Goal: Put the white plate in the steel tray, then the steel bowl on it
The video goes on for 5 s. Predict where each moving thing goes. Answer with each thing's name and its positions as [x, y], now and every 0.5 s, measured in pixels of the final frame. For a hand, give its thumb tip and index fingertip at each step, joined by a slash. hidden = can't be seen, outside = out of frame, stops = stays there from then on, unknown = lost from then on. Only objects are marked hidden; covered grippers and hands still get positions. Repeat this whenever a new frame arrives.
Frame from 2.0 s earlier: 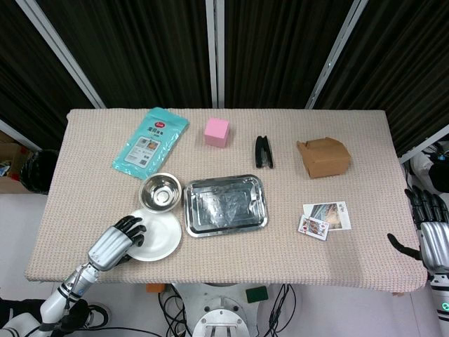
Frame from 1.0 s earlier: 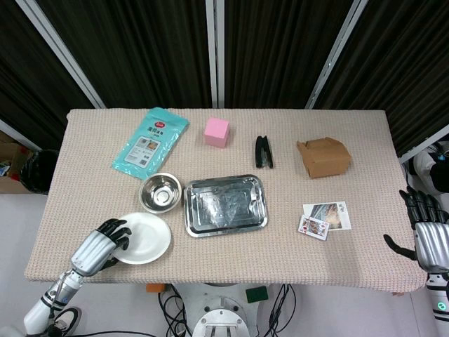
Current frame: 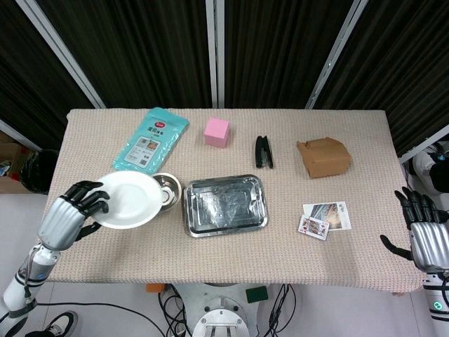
white plate: [126, 199] [195, 202] [216, 203] [224, 204] [226, 207] [222, 205] stops
left robot hand: [100, 224]/[106, 212] [172, 215]/[177, 208] [196, 213]/[200, 207] [204, 213]/[208, 209] [205, 214]/[210, 210] [202, 212]/[210, 204] [202, 211]/[213, 200] [202, 210]/[220, 194] [198, 207]/[223, 183] [193, 202]/[217, 179] [177, 203]/[199, 176]
right robot hand: [381, 236]/[395, 191] [386, 234]/[402, 190] [390, 234]/[407, 189] [393, 234]/[410, 189] [394, 234]/[412, 189] [392, 234]/[409, 190] stops

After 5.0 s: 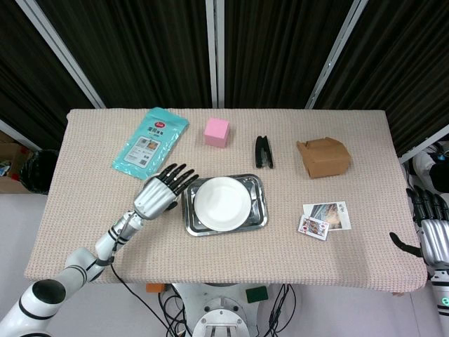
steel bowl: [160, 192] [160, 192] [160, 192] [158, 188] [160, 185] [175, 185] [216, 197] [225, 199] [223, 199] [226, 202] [225, 202]
left robot hand: [177, 203]/[199, 176] [142, 216]/[153, 191] [149, 210]/[159, 194] [156, 206]/[163, 196] [162, 204]/[166, 197] [175, 205]/[179, 201] [211, 217]/[218, 211] [221, 218]/[228, 212] [219, 217]/[227, 211] [214, 218]/[223, 211] [202, 211]/[213, 201]

